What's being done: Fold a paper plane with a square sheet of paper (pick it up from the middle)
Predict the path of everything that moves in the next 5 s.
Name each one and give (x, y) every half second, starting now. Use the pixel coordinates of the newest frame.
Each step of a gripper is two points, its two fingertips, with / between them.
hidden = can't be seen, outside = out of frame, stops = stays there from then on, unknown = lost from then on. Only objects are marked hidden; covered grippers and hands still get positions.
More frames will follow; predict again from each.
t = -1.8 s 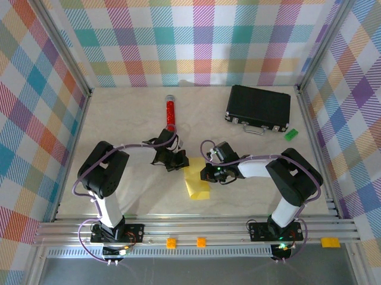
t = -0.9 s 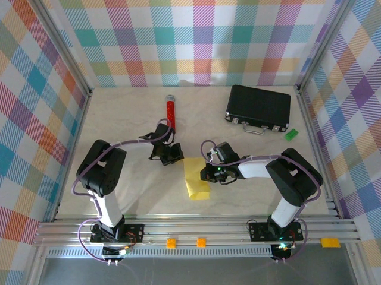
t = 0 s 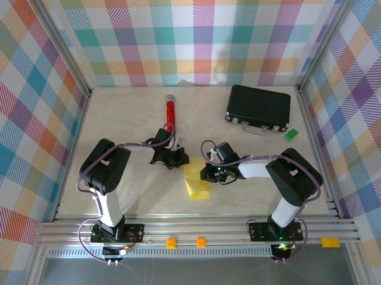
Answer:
robot's left gripper: (189, 163)/(189, 163) (188, 160)/(188, 159) (186, 158)/(186, 158) (182, 154)/(182, 154) (185, 158)/(185, 158) (193, 177)/(193, 177) (187, 183)/(187, 183) (192, 181)/(193, 181) (186, 191)/(186, 191) (189, 184)/(189, 184) (190, 195)/(190, 195)

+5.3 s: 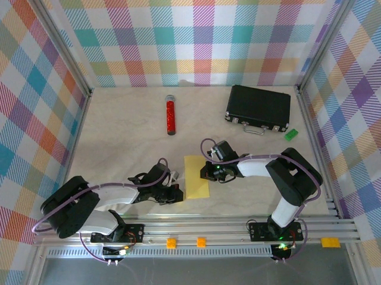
robot's left gripper: (184, 199)/(184, 199) (194, 189)/(194, 189) (186, 198)/(186, 198) (190, 187)/(190, 187) (191, 193)/(191, 193) (182, 190)/(182, 190) (189, 159)/(190, 159) (191, 161)/(192, 160) (188, 158)/(189, 158) (185, 164)/(186, 163) (185, 164)/(186, 163)
robot's right gripper: (201, 177)/(201, 177) (201, 177)/(201, 177) (201, 177)/(202, 177) (201, 177)/(202, 177) (201, 177)/(201, 177) (201, 175)/(201, 175) (206, 170)/(212, 170) (209, 181)/(211, 182) (197, 170)/(197, 170) (199, 176)/(199, 176) (200, 173)/(200, 173)

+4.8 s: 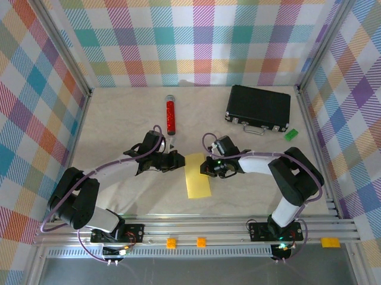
robot's left gripper: (185, 164)/(186, 163) (185, 164)/(186, 163) (190, 173)/(190, 172) (191, 170)/(191, 170) (191, 170)/(191, 170) (190, 170)/(191, 170) (193, 163)/(194, 163) (193, 178)/(193, 178) (193, 169)/(194, 169) (192, 173)/(193, 173) (192, 173)/(193, 173)
robot's right gripper: (200, 173)/(200, 173) (200, 175)/(200, 175) (200, 175)/(201, 175) (199, 173)/(201, 174) (197, 174)/(199, 175) (199, 177)/(200, 177) (200, 177)/(201, 177) (198, 174)/(202, 175) (206, 180)/(212, 183) (203, 180)/(208, 183) (190, 185)/(190, 186)

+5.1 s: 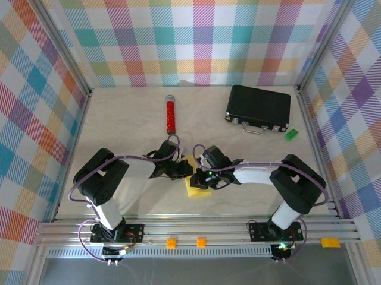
robot's left gripper: (192, 173)/(193, 173) (192, 172)/(193, 172) (191, 167)/(191, 167) (187, 166)/(187, 166) (187, 164)/(188, 164) (184, 157)/(185, 157) (181, 153)/(182, 153) (176, 147)/(178, 146) (184, 161)/(185, 160) (186, 167)/(187, 167) (188, 168)/(189, 168)
robot's right gripper: (189, 186)/(189, 186) (189, 193)/(190, 193) (189, 193)/(189, 193) (189, 193)/(190, 193) (189, 192)/(189, 192) (189, 191)/(190, 191) (189, 192)/(190, 192) (187, 192)/(190, 193) (199, 172)/(205, 174) (203, 184)/(211, 187) (200, 181)/(206, 184)

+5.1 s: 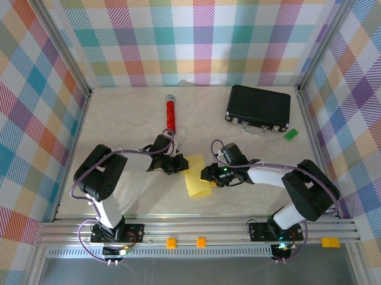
robot's left gripper: (188, 169)/(189, 168) (190, 168)/(191, 168) (190, 160)/(194, 159) (195, 177)/(201, 183) (200, 189)/(207, 201) (199, 184)/(205, 193) (202, 185)/(203, 187) (203, 183)/(203, 183) (212, 179)/(212, 179) (203, 177)/(203, 177) (201, 179)/(202, 179)
robot's right gripper: (200, 179)/(206, 182) (203, 176)/(205, 178) (204, 180)/(205, 180) (203, 177)/(204, 177) (203, 175)/(203, 176) (203, 175)/(203, 176) (202, 175)/(204, 176) (211, 168)/(217, 172) (226, 171)/(234, 175) (218, 181)/(220, 182) (209, 188)/(209, 189)

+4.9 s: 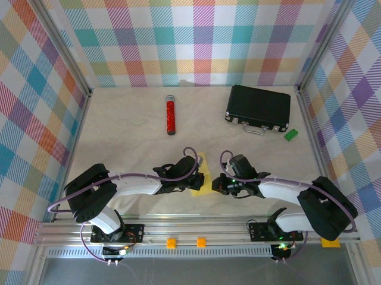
robot's left gripper: (202, 179)/(202, 179) (200, 179)/(200, 179) (195, 177)/(195, 177) (193, 176)/(193, 176) (193, 177)/(193, 177) (196, 176)/(196, 176) (197, 178)/(198, 178) stops

